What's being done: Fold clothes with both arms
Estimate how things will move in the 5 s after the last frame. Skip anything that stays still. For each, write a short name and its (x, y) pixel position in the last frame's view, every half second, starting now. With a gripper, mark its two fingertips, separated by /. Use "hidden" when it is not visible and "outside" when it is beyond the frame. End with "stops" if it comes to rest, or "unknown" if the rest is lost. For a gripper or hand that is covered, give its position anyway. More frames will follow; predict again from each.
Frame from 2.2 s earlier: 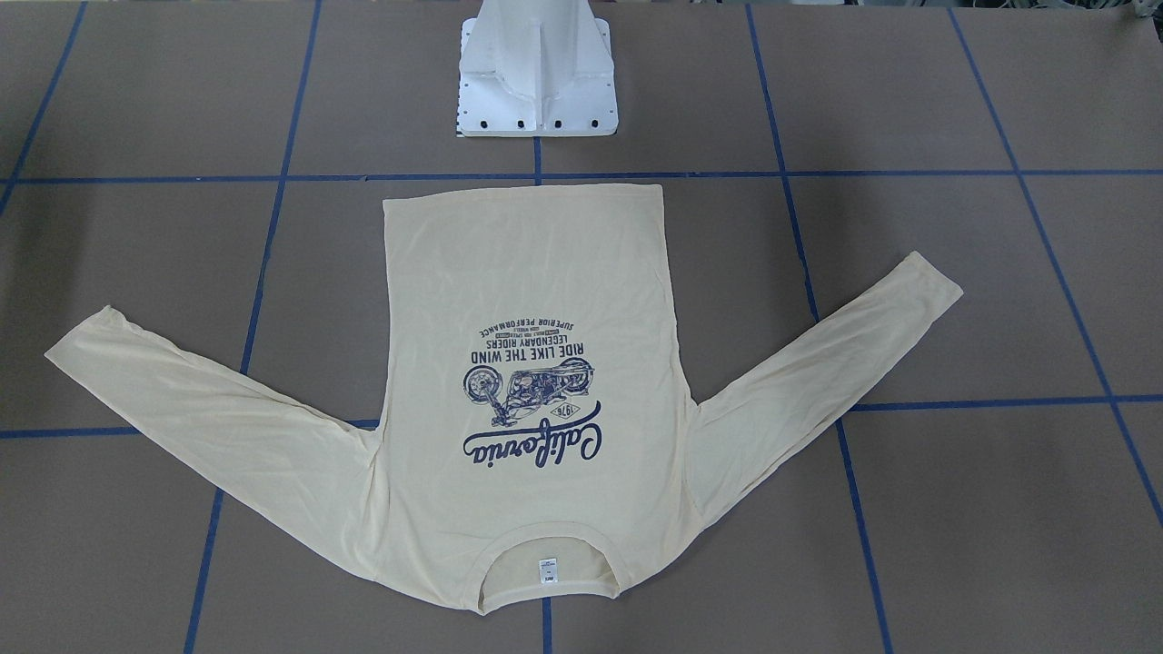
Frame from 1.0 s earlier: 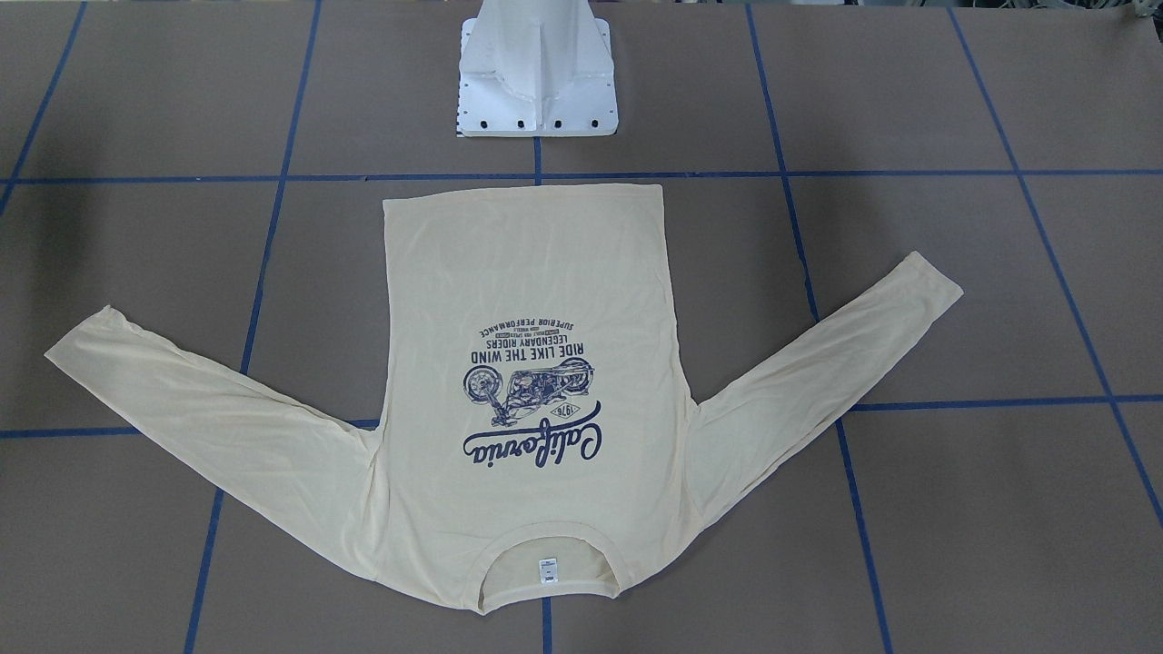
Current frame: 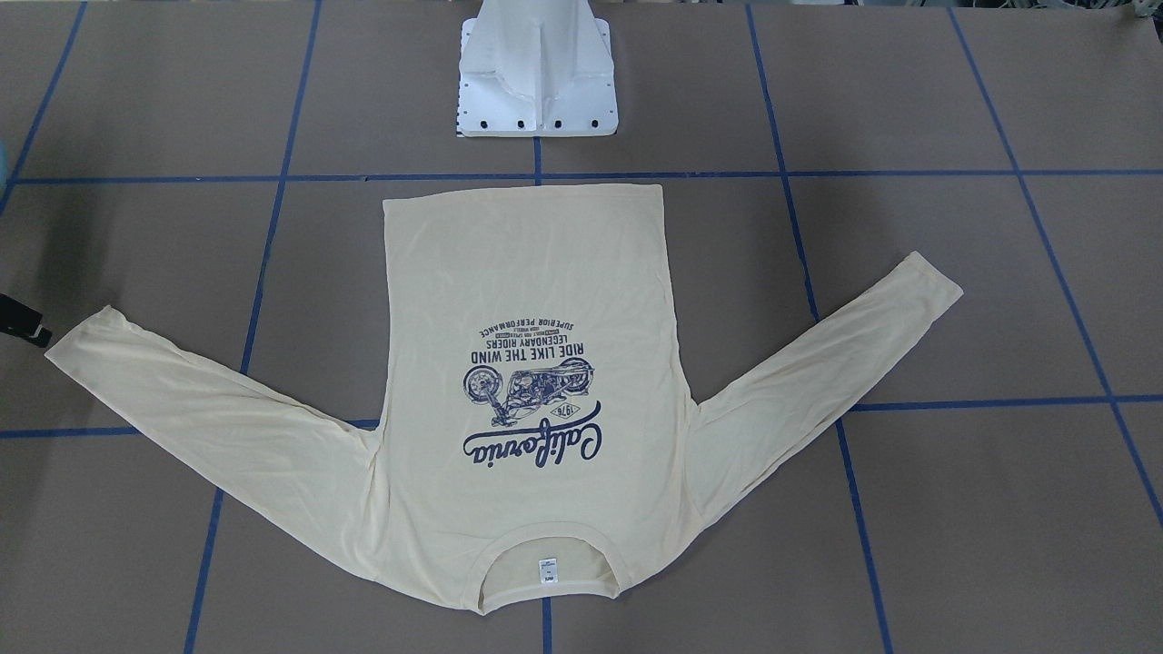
robot's right gripper: (47, 341)/outside (59, 347)/(6, 344) (61, 355)/(8, 349) (66, 362)/(13, 353) (69, 361)/(20, 350) (76, 358)/(29, 347) (82, 356)/(39, 346) (79, 356)/(45, 348) (77, 354)/(47, 347) (63, 348)/(62, 348) (69, 347)/(68, 347)

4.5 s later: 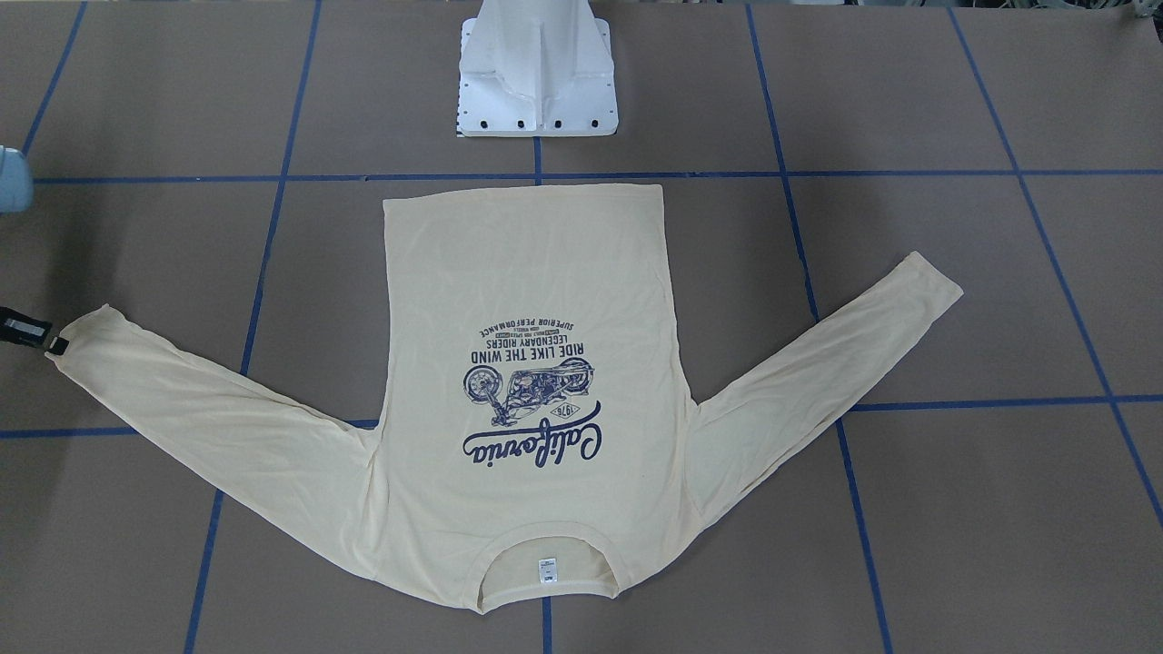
cream long-sleeve printed shirt: (523, 400) (530, 400) (537, 401) (545, 401) (556, 400) (564, 398) stops
robot's left gripper: outside outside outside outside outside outside outside outside outside (1161, 227)/(1103, 203) (1095, 235)/(1036, 210)
robot's right gripper: (63, 348)/(62, 348) (71, 348)/(71, 348) (168, 380)/(167, 380) (370, 397)/(369, 396) (532, 416)/(531, 415) (634, 403)/(632, 402) (680, 371)/(678, 371) (688, 366)/(687, 366) (730, 367)/(690, 367) (749, 377)/(666, 371) (587, 382)/(517, 373)

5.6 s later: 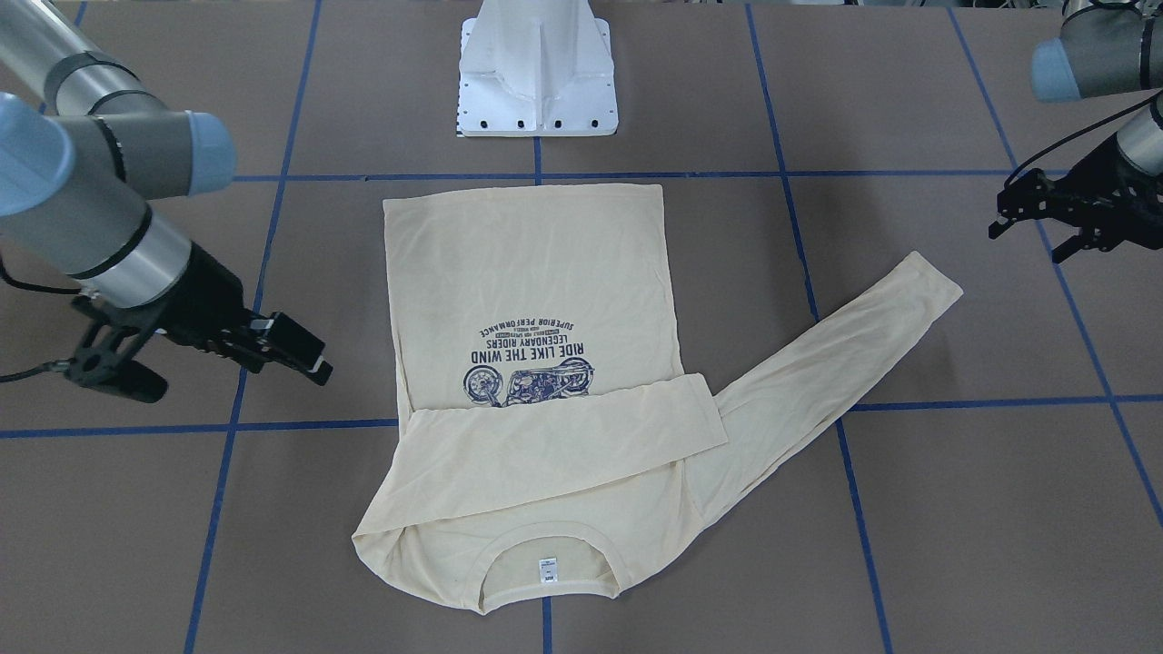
robot's left gripper: (1050, 259)/(991, 236) (1024, 283)/(971, 263) (994, 292)/(950, 276) (970, 292)/(940, 282) (970, 295)/(944, 286) (968, 299)/(943, 290) (964, 300)/(945, 293) (946, 293)/(945, 293) (885, 295)/(884, 295) (712, 320)/(712, 320) (570, 352)/(569, 352)
robot's right gripper: (327, 377)/(266, 367) (220, 373)/(161, 364) (207, 373)/(149, 364) (207, 372)/(148, 364) (207, 371)/(148, 363) (205, 363)/(147, 356) (205, 359)/(147, 352) (204, 359)/(146, 352) (152, 364)/(93, 360) (78, 374)/(16, 370) (56, 381)/outside

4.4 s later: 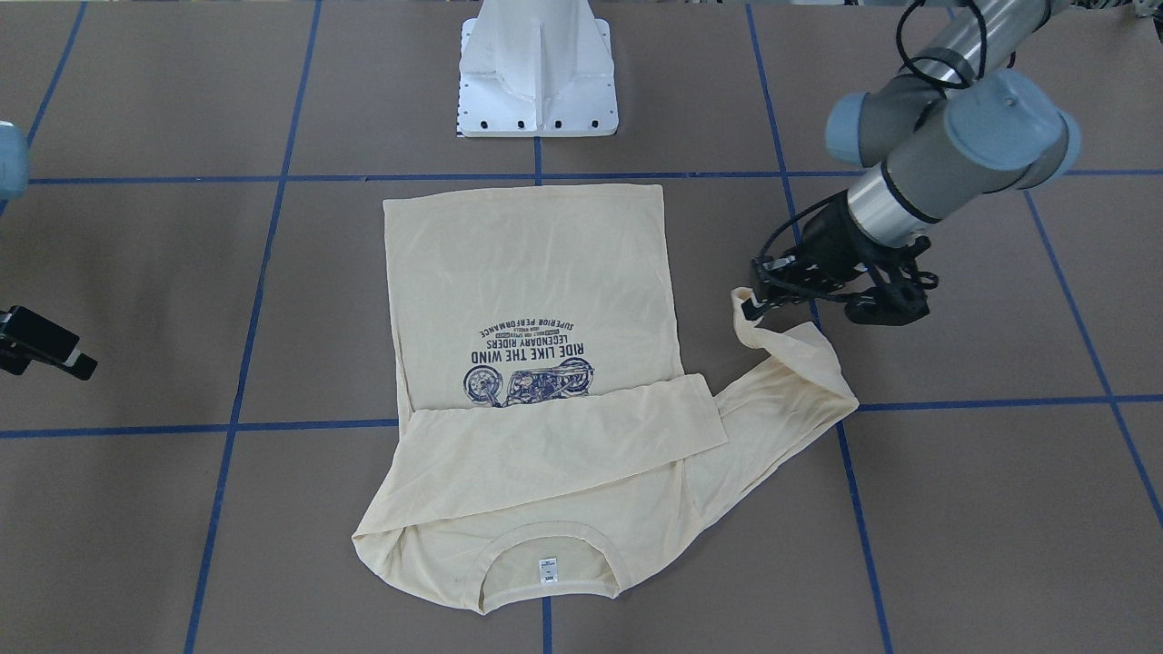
robot's left gripper: (744, 315)/(744, 315) (593, 347)/(592, 347) (482, 373)/(482, 373) (435, 378)/(434, 378) (405, 391)/(404, 391) (396, 402)/(387, 402) (417, 383)/(347, 378) (511, 345)/(449, 333) (625, 312)/(569, 295) (670, 306)/(616, 290) (672, 307)/(618, 291)
robot's right gripper: (90, 372)/(29, 368) (57, 380)/outside (54, 387)/outside (55, 391)/outside (56, 391)/outside (60, 392)/outside (105, 391)/(45, 383) (281, 364)/(230, 346) (376, 273)/(335, 255) (401, 229)/(366, 209) (403, 220)/(371, 200)

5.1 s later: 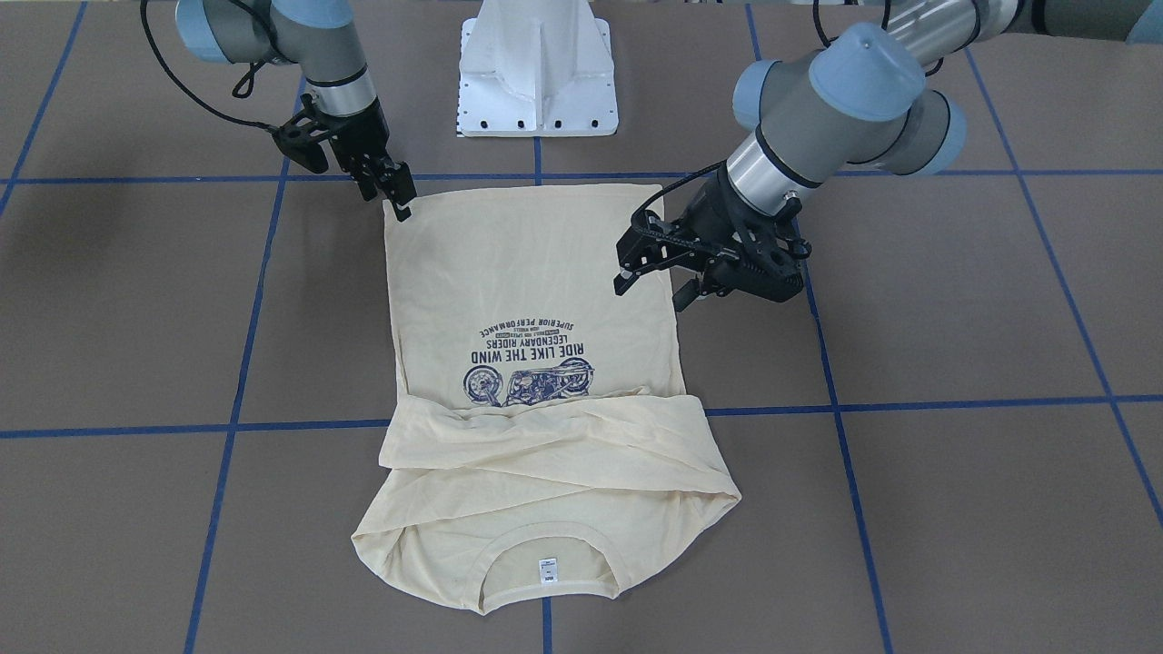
robot's left gripper: (672, 307)/(618, 291) (672, 307)/(618, 290) (671, 306)/(617, 290) (671, 306)/(617, 290) (671, 306)/(617, 290) (680, 301)/(625, 291) (689, 222)/(639, 219) (686, 179)/(644, 180) (677, 182)/(642, 185) (670, 182)/(640, 185) (667, 185)/(642, 188)
robot's right gripper: (404, 219)/(372, 200) (402, 218)/(373, 201) (405, 214)/(376, 197) (403, 213)/(378, 198) (394, 206)/(392, 205) (390, 191)/(389, 191) (389, 181)/(389, 181) stops

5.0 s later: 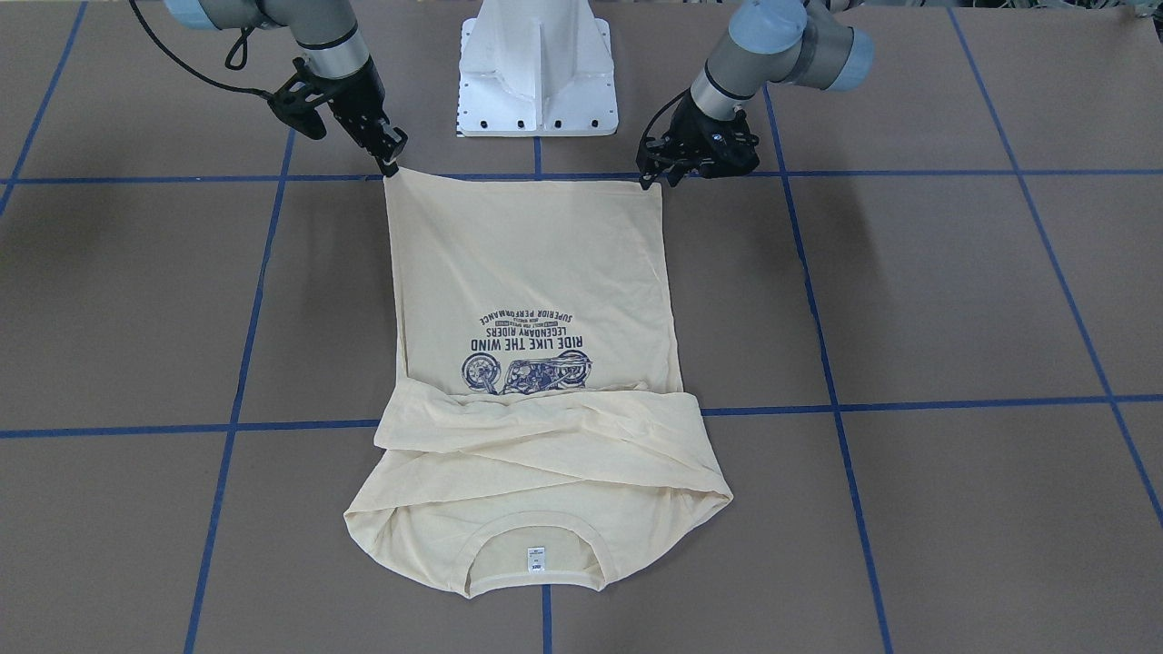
cream long-sleeve printed shirt: (534, 391) (534, 391) (534, 391) (532, 382) (528, 366) (527, 381) (527, 402) (527, 421) (527, 431) (527, 442) (527, 449)
robot's left gripper: (668, 185)/(642, 188) (666, 187)/(644, 189) (656, 189)/(655, 189) (653, 176)/(653, 176) (649, 137)/(648, 137) (664, 157)/(664, 157) (672, 213)/(671, 213) (693, 279)/(693, 279) (702, 331)/(702, 331) (717, 397)/(716, 397) (708, 458)/(708, 459)
robot's right gripper: (392, 174)/(391, 174) (392, 174)/(391, 174) (392, 174)/(391, 174) (390, 167)/(390, 167) (377, 152)/(377, 151) (370, 170)/(369, 170) (365, 227)/(364, 226) (333, 313)/(333, 312) (322, 398)/(322, 397) (318, 451)/(317, 451) (323, 484)/(322, 484)

